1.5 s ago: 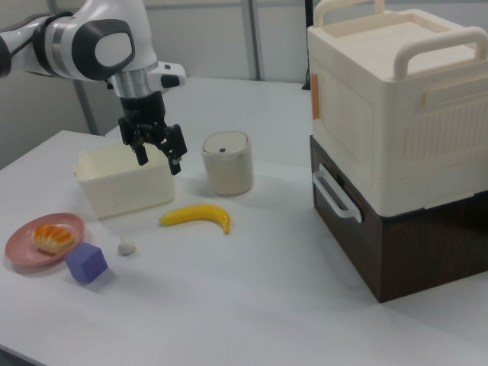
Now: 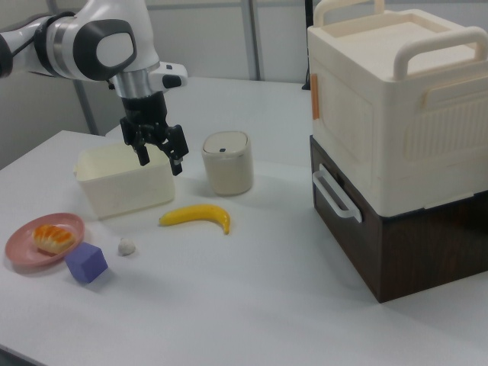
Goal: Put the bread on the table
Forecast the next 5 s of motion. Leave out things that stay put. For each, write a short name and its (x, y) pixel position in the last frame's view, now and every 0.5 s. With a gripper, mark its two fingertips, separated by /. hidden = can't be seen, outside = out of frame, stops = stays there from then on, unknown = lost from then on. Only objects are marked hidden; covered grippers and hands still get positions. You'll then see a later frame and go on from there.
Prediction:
bread roll: (53, 239) (53, 239) (53, 239) (53, 239) (53, 239) (54, 239) (54, 239) (55, 239) (60, 227) (76, 216) (131, 211)
cream plastic tub: (126, 176) (126, 176) (126, 176) (126, 176) (126, 176) (126, 176) (126, 176) (126, 176) (126, 176) (129, 175) (144, 172)
gripper: (177, 172)/(147, 164) (174, 172)/(145, 164) (174, 173)/(145, 165) (165, 177)/(135, 170) (108, 183)/(75, 182) (71, 201)/(37, 204) (63, 226)/(31, 232) (69, 230)/(38, 236) (62, 235)/(50, 237) (76, 200)/(65, 202) (131, 192)/(118, 194)

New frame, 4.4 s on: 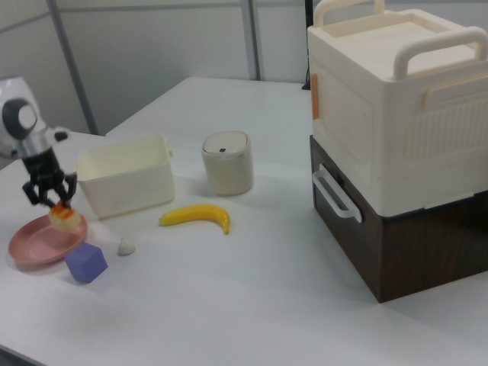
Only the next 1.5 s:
bread roll: (65, 217) (120, 212) (141, 213) (155, 216)
cream plastic tub: (126, 176) (141, 173) stops
yellow banana: (197, 213) (197, 213) (210, 214) (226, 215)
gripper: (70, 211)/(59, 213) (116, 188)/(104, 189) (170, 197)/(140, 200) (182, 178)/(147, 179)

